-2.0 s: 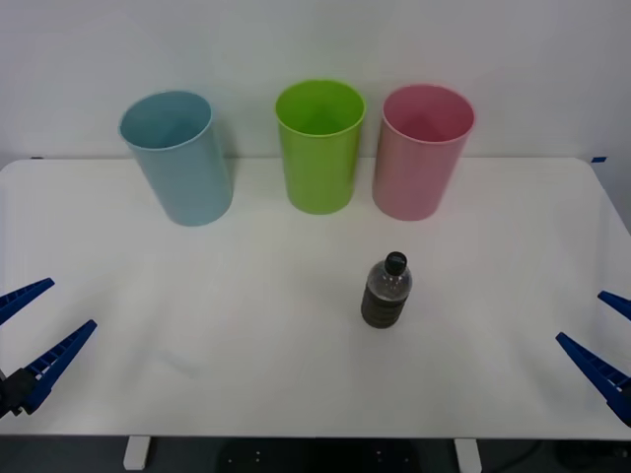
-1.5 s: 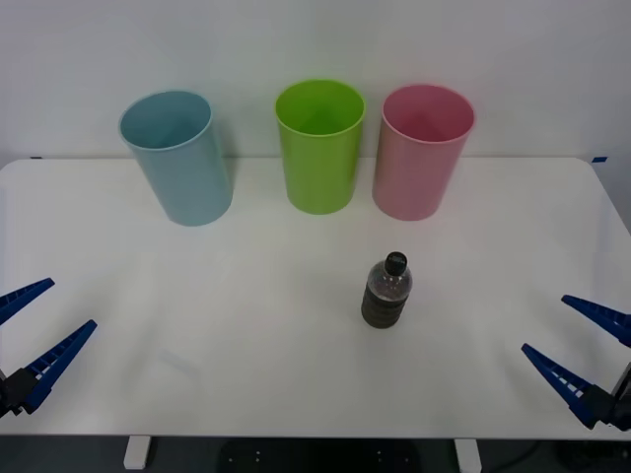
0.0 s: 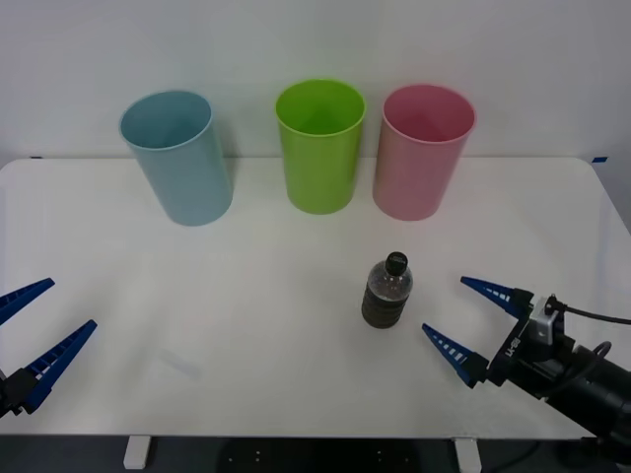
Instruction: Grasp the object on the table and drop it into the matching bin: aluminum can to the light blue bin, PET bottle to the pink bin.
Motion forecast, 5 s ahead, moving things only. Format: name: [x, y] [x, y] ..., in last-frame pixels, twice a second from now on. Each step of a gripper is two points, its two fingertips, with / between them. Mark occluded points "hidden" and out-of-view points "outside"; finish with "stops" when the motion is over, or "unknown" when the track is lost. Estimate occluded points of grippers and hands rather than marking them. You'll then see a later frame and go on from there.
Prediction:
PET bottle with dark label: [386, 293] [386, 293] [386, 293] [386, 293] [386, 293] [386, 293] [387, 290] [392, 276] [404, 244] [425, 199] [456, 157]
robot's right gripper: [427, 325]/[462, 282] [403, 324]/[438, 281] [384, 319]/[420, 277] [370, 313]/[407, 272] [355, 307]/[393, 267] [355, 302]/[387, 269] [368, 288]/[377, 279] [370, 274]/[380, 266] [380, 243]/[390, 236] [399, 195]/[410, 189] [426, 151]/[436, 147]

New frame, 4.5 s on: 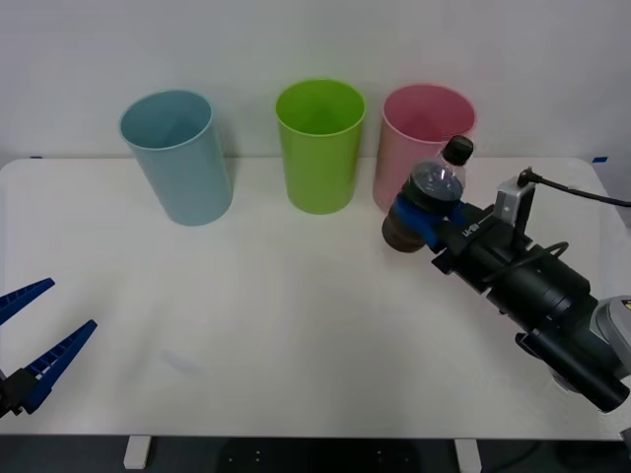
PET bottle with dark label: [426, 196] [458, 153] [488, 90] [491, 48] [471, 38] [450, 46] [442, 60] [410, 136] hidden hidden hidden
robot's right gripper: [401, 192]/[412, 186] [427, 148]/[437, 144] [455, 85]/[465, 82] [466, 40]/[478, 37] [443, 35]/[456, 32] [429, 46]/[441, 43] [421, 50]/[446, 44] [408, 49]/[461, 35] [415, 51]/[468, 36] [427, 94]/[479, 73] [439, 157]/[483, 126]

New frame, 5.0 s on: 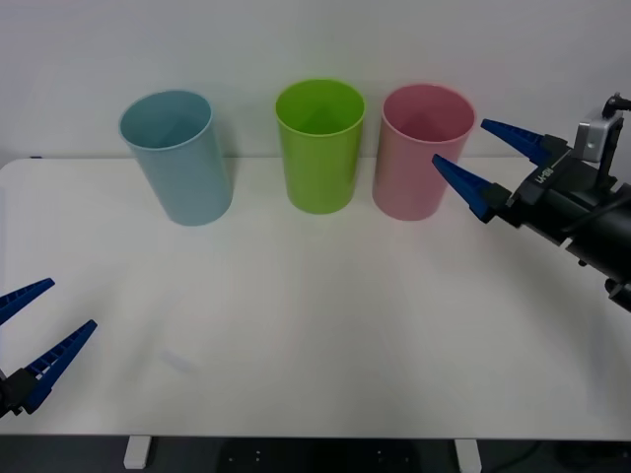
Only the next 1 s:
robot's right gripper: [439, 157]/[483, 126] [453, 236]/[489, 187] [464, 299]/[497, 245]

